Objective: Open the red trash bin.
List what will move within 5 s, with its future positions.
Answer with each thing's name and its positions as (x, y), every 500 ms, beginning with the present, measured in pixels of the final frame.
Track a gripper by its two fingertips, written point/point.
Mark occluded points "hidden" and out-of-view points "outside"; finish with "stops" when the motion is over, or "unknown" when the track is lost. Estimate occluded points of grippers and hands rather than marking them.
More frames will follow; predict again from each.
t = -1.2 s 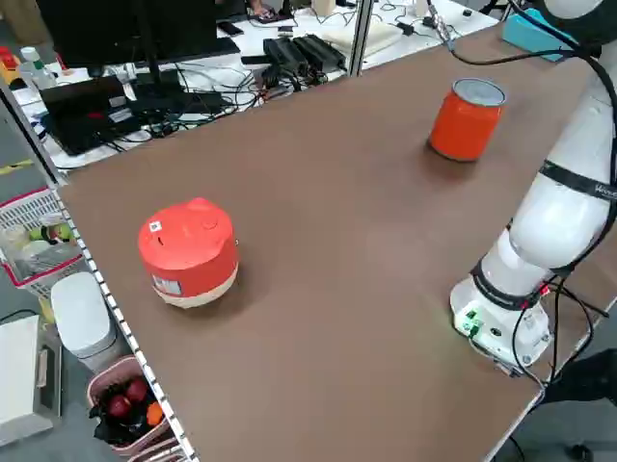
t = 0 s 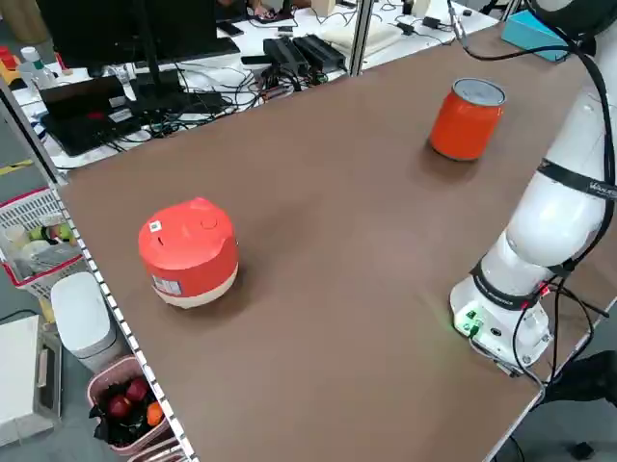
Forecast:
robot gripper: outside outside outside (458, 85)/(504, 59) (456, 92)/(499, 77) (457, 94)/(498, 87) (456, 94)/(496, 91) (453, 84)/(493, 81) (446, 60)/(488, 53) (439, 36)/(483, 25) outside

